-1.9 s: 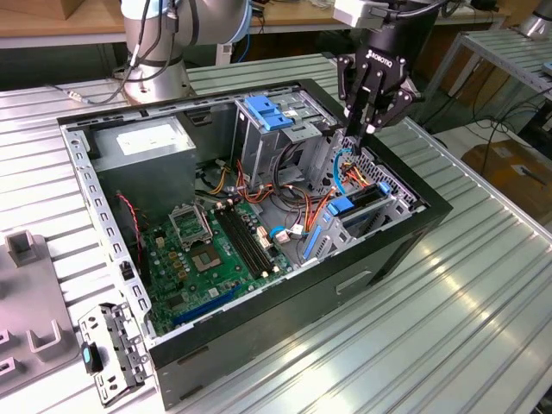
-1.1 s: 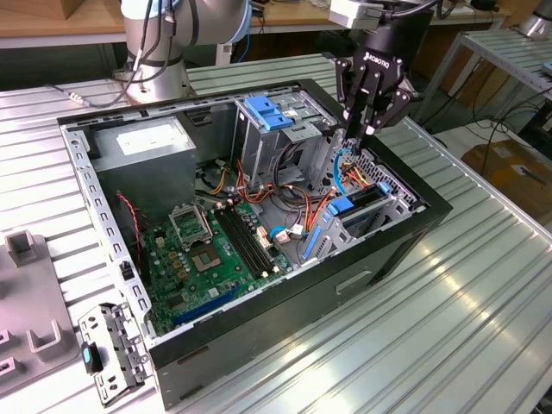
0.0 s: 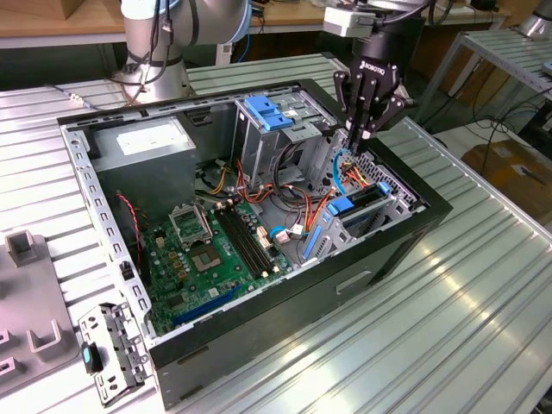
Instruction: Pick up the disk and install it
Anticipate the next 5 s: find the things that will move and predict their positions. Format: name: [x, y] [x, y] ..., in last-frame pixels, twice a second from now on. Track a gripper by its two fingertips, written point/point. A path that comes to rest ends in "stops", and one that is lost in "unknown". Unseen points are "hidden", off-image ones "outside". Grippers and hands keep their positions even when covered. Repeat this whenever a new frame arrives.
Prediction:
gripper: [353, 145]/[362, 151] [356, 151]/[359, 153] [355, 151]/[361, 155] [356, 153]/[359, 155] [355, 158]/[358, 160] [354, 161]/[357, 163] [356, 166]/[359, 168] [362, 171]/[365, 173] [364, 172]/[368, 175] [362, 175]/[364, 177] [360, 177]/[363, 179]

